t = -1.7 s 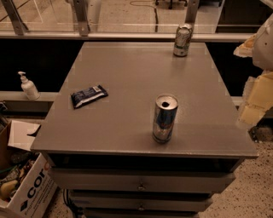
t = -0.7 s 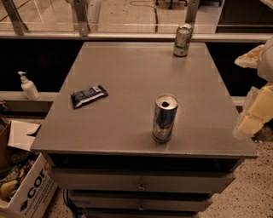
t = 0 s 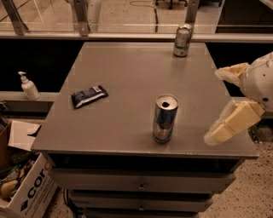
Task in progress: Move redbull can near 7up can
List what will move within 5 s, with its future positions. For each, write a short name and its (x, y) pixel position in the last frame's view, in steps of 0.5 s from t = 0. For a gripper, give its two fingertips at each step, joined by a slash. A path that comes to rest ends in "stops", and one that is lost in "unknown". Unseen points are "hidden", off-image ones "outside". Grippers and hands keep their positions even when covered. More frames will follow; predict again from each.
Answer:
blue and silver Red Bull can: (165, 119) (165, 119) (165, 119) (165, 119) (165, 119) (165, 119) (165, 119) (164, 119) (167, 115) (177, 105) (184, 97)
robot gripper: (207, 140)/(215, 73) (187, 138)/(198, 74) (179, 140)/(191, 78) (177, 144)/(189, 82) (170, 145)/(184, 86) (160, 146)/(178, 90) (150, 147)/(171, 94) (144, 134)/(164, 102) (150, 120)/(165, 101) (163, 105)/(176, 91) (169, 97)/(183, 84)

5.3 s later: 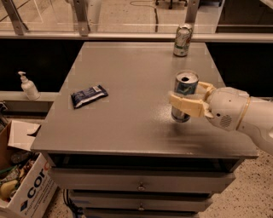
blue and silver Red Bull can: (184, 96) (185, 85) (187, 74) (197, 62) (212, 44) (210, 44) (206, 45) (202, 44) (200, 45) (196, 43) (195, 43)
robot gripper: (169, 96)/(183, 83) (172, 84)/(185, 72) (175, 73)/(187, 63) (185, 60)/(197, 51) (200, 43)/(212, 34) (198, 43)/(210, 34) (194, 43)/(206, 35) (191, 42)/(203, 35) (190, 42)/(201, 35) (186, 40)/(198, 34) (185, 39)/(197, 34)

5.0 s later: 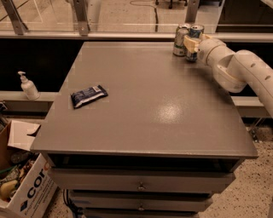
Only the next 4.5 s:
robot gripper: (185, 39)/(197, 34) (185, 41)/(197, 36) (185, 41)/(197, 36) (185, 41)/(197, 36) (180, 45)/(203, 38) (177, 50)/(213, 39) (183, 53)/(225, 38) (194, 57)/(235, 39) (199, 59)/(239, 40) (202, 61)/(240, 41)

